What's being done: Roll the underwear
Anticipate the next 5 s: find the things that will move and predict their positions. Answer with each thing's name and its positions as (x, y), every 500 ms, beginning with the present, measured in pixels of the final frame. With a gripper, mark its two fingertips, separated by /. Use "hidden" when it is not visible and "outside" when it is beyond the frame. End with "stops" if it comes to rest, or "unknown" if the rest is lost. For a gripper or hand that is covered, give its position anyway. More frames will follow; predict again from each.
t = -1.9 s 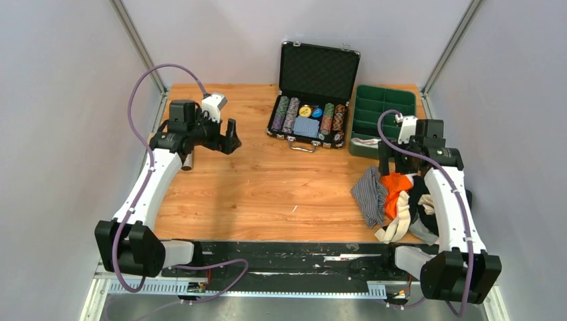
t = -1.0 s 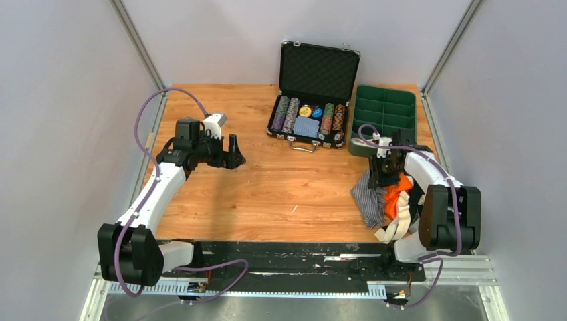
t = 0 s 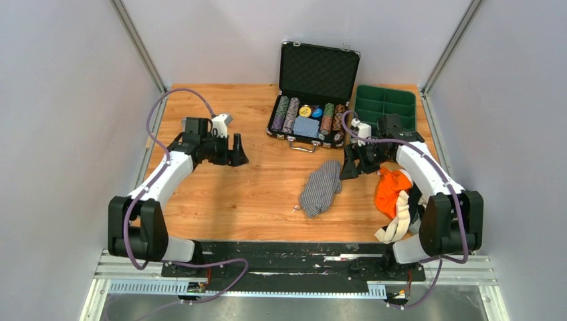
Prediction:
grey striped underwear: (321, 189) (321, 189) (320, 188) (316, 184) (283, 163) (319, 181) stops
robot's left gripper: (231, 159)/(248, 161) (235, 160)/(251, 163) (230, 157)/(248, 161) (229, 156)/(247, 160) (230, 155)/(248, 159) (245, 157)/(259, 169) (288, 183)/(282, 197) (303, 195)/(297, 202) (303, 198)/(297, 203) (303, 195)/(298, 199) (304, 190)/(304, 190)
robot's right gripper: (340, 178)/(353, 173) (335, 201)/(334, 191) (326, 211)/(321, 201) (309, 171)/(308, 170) (303, 139)/(303, 139) (340, 175)/(354, 175) (342, 173)/(355, 173) (345, 177)/(357, 178) stops

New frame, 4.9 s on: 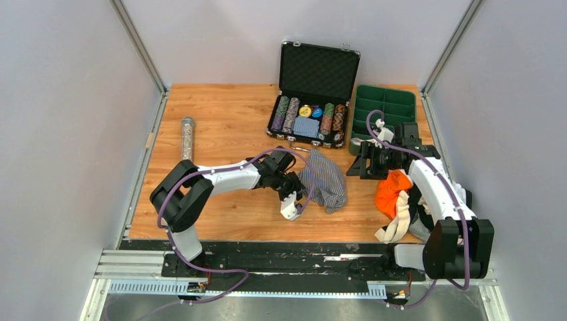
grey striped underwear: (322, 181) (326, 183) (270, 175) (259, 181) (268, 166) (270, 165) (270, 165) (268, 166) (268, 166) (278, 160) (282, 194)
robot's left gripper: (304, 190)/(304, 190) (307, 176)/(307, 176) (275, 149)/(275, 149) (272, 157)/(272, 157) (263, 121)/(263, 121) (249, 142)/(249, 142) (246, 144)/(246, 144) (243, 144)/(243, 144) (240, 144)/(240, 144) (227, 127)/(227, 127) (226, 167)/(226, 167)
robot's right gripper: (347, 174)/(359, 176) (350, 173)/(361, 176) (346, 165)/(357, 167) (335, 156)/(346, 156) (329, 162)/(341, 161) (302, 174)/(314, 178) (290, 185)/(299, 192) (288, 187)/(292, 191) (293, 179)/(293, 179) (324, 157)/(325, 156) (341, 186)/(341, 185)

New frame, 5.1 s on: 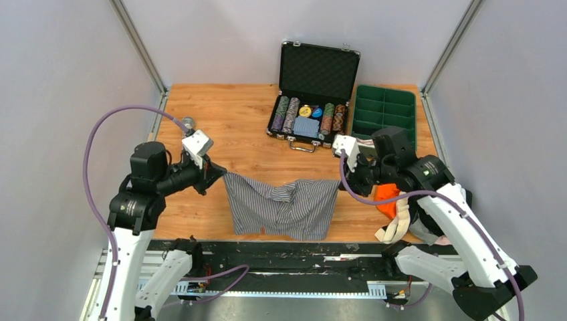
grey striped underwear: (282, 207) (285, 192) (285, 192) (285, 192) (285, 192) (282, 192) (282, 193) (278, 192) stops
robot's left gripper: (227, 169)/(227, 169) (224, 161)/(237, 164) (226, 175)/(242, 174) (235, 207)/(245, 203) (240, 219)/(245, 216) (239, 210)/(239, 210) (232, 209)/(232, 209) (227, 203)/(227, 203) stops
robot's right gripper: (339, 187)/(340, 187) (332, 178)/(340, 170) (331, 189)/(338, 179) (324, 211)/(326, 206) (319, 213)/(320, 210) (317, 216)/(319, 211) (279, 164)/(283, 154) (264, 161)/(267, 154) (269, 170)/(270, 167) (273, 164)/(274, 161) (285, 153)/(287, 150)

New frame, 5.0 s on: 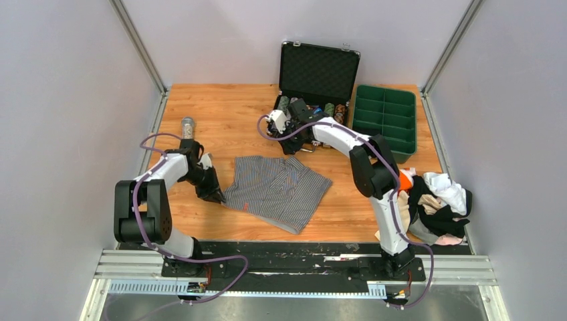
grey striped underwear: (277, 192) (277, 192) (277, 192) (277, 192) (277, 192) (277, 192) (274, 191) (267, 189) (263, 184) stops
robot's left gripper: (222, 202)/(225, 200) (218, 155)/(221, 153) (244, 155)/(244, 155) (242, 129)/(242, 129) (232, 153)/(239, 152) (226, 191)/(235, 187) (224, 204)/(227, 203) (216, 183)/(217, 183) (213, 137)/(223, 135) (222, 173)/(225, 171) (224, 171)/(226, 170)
robot's right gripper: (285, 153)/(288, 150) (309, 174)/(313, 166) (322, 183)/(325, 178) (325, 181)/(328, 177) (330, 174)/(335, 166) (322, 179)/(328, 171) (288, 161)/(292, 154) (298, 179)/(303, 171) (298, 210)/(302, 201) (285, 163)/(290, 155) (267, 150)/(271, 143)

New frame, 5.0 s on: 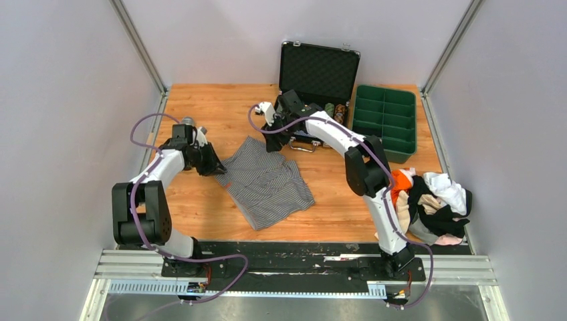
robot's left gripper: (225, 171)/(226, 171) (215, 173)/(216, 172) (210, 177)/(210, 177) (210, 167)/(210, 167) (216, 161)/(216, 161) (210, 168)/(210, 168) (208, 161)/(208, 161) (215, 146)/(221, 144) (253, 194)/(257, 192) (249, 211)/(251, 211) (243, 208)/(249, 206)
robot's right gripper: (268, 151)/(272, 144) (251, 145)/(253, 142) (250, 139)/(251, 137) (251, 142)/(253, 139) (242, 132)/(244, 129) (250, 132)/(251, 131) (252, 126)/(253, 124) (272, 139)/(278, 129) (303, 197)/(306, 190) (305, 195)/(309, 189) (308, 200)/(312, 191)

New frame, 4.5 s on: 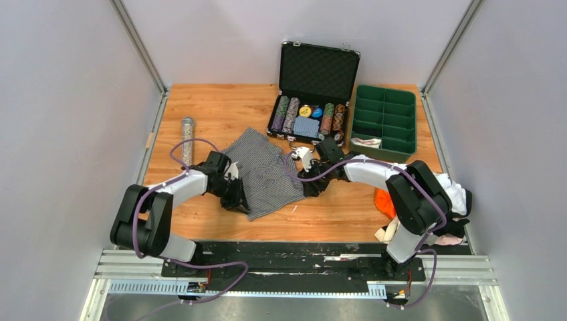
grey striped underwear: (257, 174) (257, 174) (257, 174) (257, 174) (257, 174) (257, 174) (259, 179) (265, 189) (267, 183) (263, 178) (260, 174)
robot's left gripper: (248, 212)/(250, 211) (243, 205)/(250, 203) (265, 198)/(270, 211) (256, 215)/(256, 226) (254, 216)/(254, 224) (255, 221)/(255, 221) (247, 226)/(247, 226) (245, 235)/(245, 235) (235, 203)/(235, 203) (228, 182)/(228, 182) (227, 172)/(227, 172)
robot's right gripper: (305, 195)/(309, 189) (308, 200)/(313, 192) (319, 209)/(317, 193) (310, 199)/(307, 187) (309, 198)/(306, 187) (307, 199)/(305, 193) (311, 203)/(310, 202) (311, 209)/(311, 209) (296, 170)/(296, 170) (281, 148)/(281, 147) (277, 142)/(278, 141)

